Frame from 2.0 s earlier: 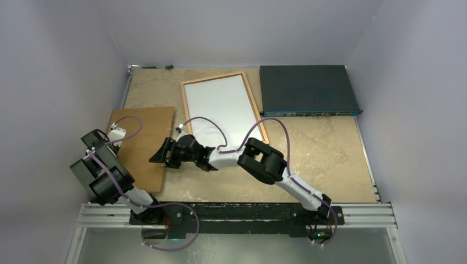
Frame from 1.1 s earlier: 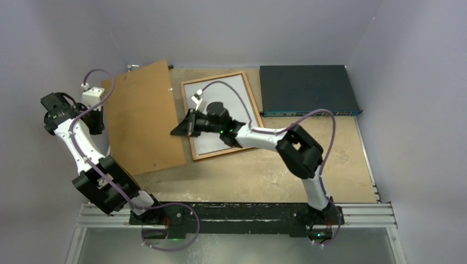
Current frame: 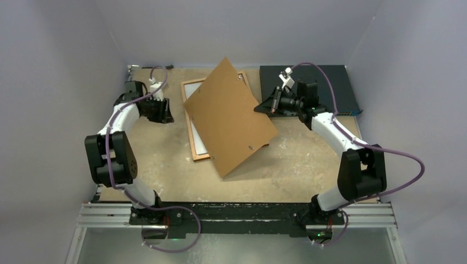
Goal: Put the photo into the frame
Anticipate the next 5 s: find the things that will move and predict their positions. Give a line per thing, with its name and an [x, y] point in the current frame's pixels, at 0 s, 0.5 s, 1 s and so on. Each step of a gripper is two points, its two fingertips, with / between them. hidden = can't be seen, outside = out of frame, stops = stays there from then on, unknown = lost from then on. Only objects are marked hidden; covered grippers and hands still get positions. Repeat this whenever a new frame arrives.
brown backing board: [229, 117] [235, 114] [239, 112] [240, 112] [235, 112] [230, 111] [228, 110] [225, 109] [222, 109] [220, 109] [216, 113]
robot's left gripper: [167, 119]/[173, 120] [183, 123]/[189, 124] [188, 123]/[190, 123] [187, 124]/[188, 124] [179, 132]/[180, 133] [167, 135]/[168, 135] stops
robot's right gripper: [255, 109]/[255, 109] [264, 102]/[264, 103] [269, 102]/[269, 102] [270, 102]/[270, 102] [267, 100]/[267, 100] [261, 102]/[261, 102] [255, 104]/[255, 104] [253, 100]/[253, 100] [251, 102]/[251, 103] [247, 103]/[247, 103] [241, 111]/[241, 112]

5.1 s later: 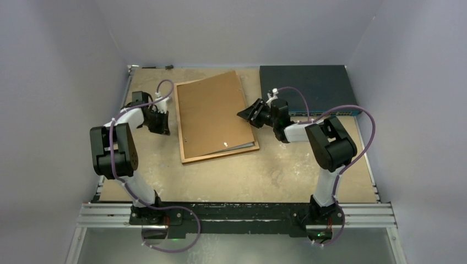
brown backing board: [215, 114] [213, 115] [213, 115] [213, 115] [212, 117] [211, 119] [209, 125] [209, 131] stops
wooden picture frame: [213, 116] [213, 116] [213, 116] [213, 116] [212, 117] [210, 119] [209, 126] [209, 131] stops
robot's left gripper: [169, 133]/[170, 133] [169, 133]/[170, 133] [168, 133]/[169, 133] [169, 130]/[170, 130] [170, 120]/[170, 120] [173, 119]/[174, 119] [172, 125]/[173, 125] [170, 138]/[171, 139] stops
robot's right gripper: [238, 114]/[243, 118] [237, 115]/[250, 120] [236, 116]/[249, 120] [236, 103]/[250, 107] [237, 100]/[252, 105] [231, 107]/[246, 112] [229, 119]/[244, 123] [231, 133]/[246, 137] [232, 119]/[246, 121] [237, 139]/[246, 140] [236, 148]/[245, 149]

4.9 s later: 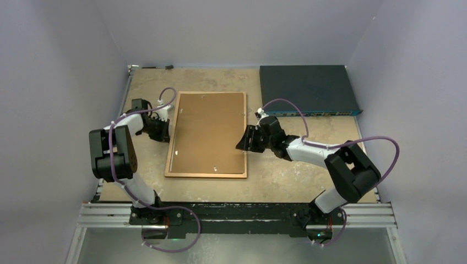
robot's right gripper: [236, 147]/[245, 148] [236, 149]/[244, 150] [235, 147]/[244, 148] [237, 147]/[246, 148] [235, 145]/[244, 146] [235, 146]/[244, 147] [236, 148]/[245, 149] [235, 149]/[242, 150] [232, 144]/[242, 146] [234, 106]/[247, 107] [233, 110]/[245, 111]

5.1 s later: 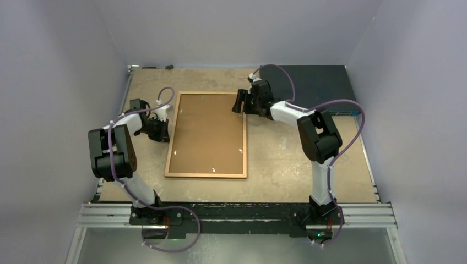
robot's right gripper: [233, 110]/[245, 111] [233, 112]/[243, 112] [233, 113]/[243, 114] [233, 114]/[243, 115] [232, 117]/[241, 117] [230, 121]/[240, 122] [196, 120]/[207, 120] [188, 130]/[199, 130] [179, 158]/[188, 156] [173, 155]/[182, 152] [172, 159]/[181, 156]

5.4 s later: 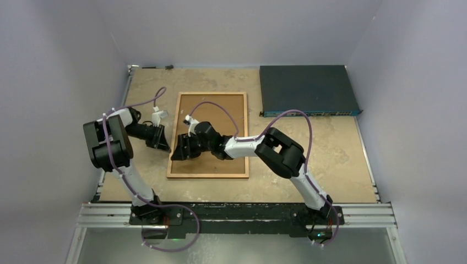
robot's right gripper: [172, 159]/[181, 156] [170, 157]/[179, 155] [168, 157]/[177, 154] [167, 157]/[175, 154] [171, 158]/[180, 154] [177, 158]/[182, 155] [180, 151]/[189, 145] [177, 155]/[186, 147] [175, 154]/[184, 146] stops

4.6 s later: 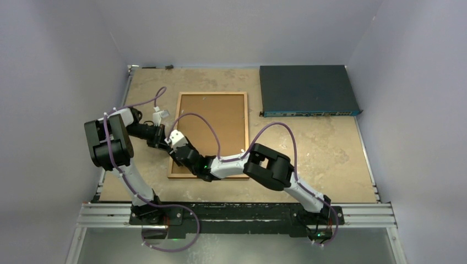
brown backing board: [211, 133] [211, 133] [211, 133] [211, 133] [211, 133] [209, 132] [200, 126] stops
wooden picture frame: [211, 133] [211, 133] [211, 133] [211, 133] [211, 133] [209, 132] [200, 126] stops
robot's left gripper: [172, 150]/[172, 150] [171, 149]/[172, 149] [165, 153]/[165, 153] [166, 158]/[166, 158] [166, 158]/[166, 158] [167, 158]/[168, 158] [174, 161]/[175, 162] [158, 122]/[159, 123] [154, 97]/[156, 98] [161, 98]/[163, 98] [162, 101]/[162, 101]
robot's right gripper: [175, 152]/[183, 146] [174, 153]/[185, 144] [198, 131]/[217, 125] [223, 132]/[242, 130] [228, 121]/[246, 121] [227, 118]/[245, 118] [208, 101]/[224, 101] [215, 103]/[233, 102] [222, 144]/[238, 141] [226, 158]/[242, 156] [225, 157]/[240, 155]

